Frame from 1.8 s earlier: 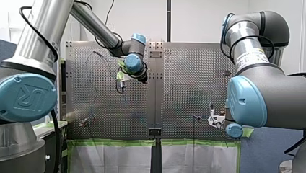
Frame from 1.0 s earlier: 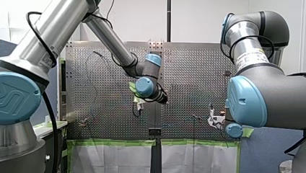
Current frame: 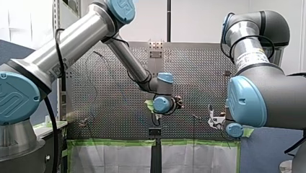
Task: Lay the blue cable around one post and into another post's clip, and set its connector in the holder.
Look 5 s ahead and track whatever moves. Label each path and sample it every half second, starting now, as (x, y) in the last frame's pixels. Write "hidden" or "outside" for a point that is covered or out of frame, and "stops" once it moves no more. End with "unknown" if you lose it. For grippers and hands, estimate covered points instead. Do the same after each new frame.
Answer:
robot's left gripper: (180, 104) (184, 112) (184, 118) (183, 128) (177, 143) (180, 154) (180, 136) (182, 134) (185, 131) (188, 124) (185, 122)

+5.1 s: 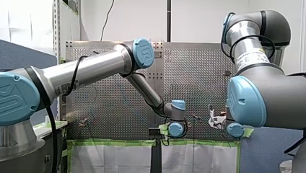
robot's right gripper: (224, 117) (224, 108) (223, 107) (223, 108) (226, 110) (230, 110) (230, 116) (231, 114) (233, 112) (235, 114) (241, 115)

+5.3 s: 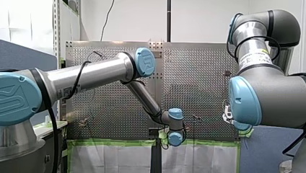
robot's left gripper: (182, 124) (181, 122) (180, 121) (181, 122) (179, 122) (178, 122) (177, 122) (179, 122) (181, 126) (185, 124) (189, 123)
robot's right gripper: (243, 117) (243, 115) (243, 112) (240, 110) (237, 116) (239, 116) (240, 121) stops

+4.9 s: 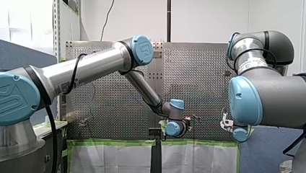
thin blue cable: (211, 124) (211, 124) (211, 124) (211, 124) (211, 124) (211, 124) (210, 123) (207, 121) (201, 120) (194, 119) (188, 118)
robot's left gripper: (189, 124) (188, 118) (187, 119) (188, 119) (188, 119) (188, 119) (187, 119) (181, 110) (173, 103) (166, 96) (155, 86)

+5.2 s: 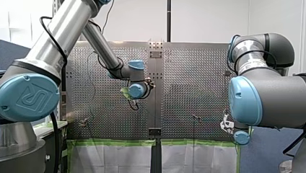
thin blue cable: (185, 118) (179, 118) (172, 117) (166, 117) (162, 116) (159, 115) (157, 114) (156, 114) stops
robot's left gripper: (151, 84) (140, 80) (132, 79) (121, 77) (112, 74) (106, 70) (94, 64) (91, 60) stops

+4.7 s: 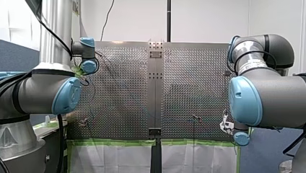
thin blue cable: (154, 113) (154, 113) (155, 113) (155, 113) (157, 110) (161, 105) (164, 102) (165, 102) stops
robot's left gripper: (91, 59) (88, 60) (89, 66) (89, 66) (92, 65) (96, 65) (100, 64) stops
robot's right gripper: (236, 124) (238, 124) (236, 115) (236, 108) (237, 100) (235, 92) (232, 79) (233, 66) (235, 68) (231, 70) (231, 68)

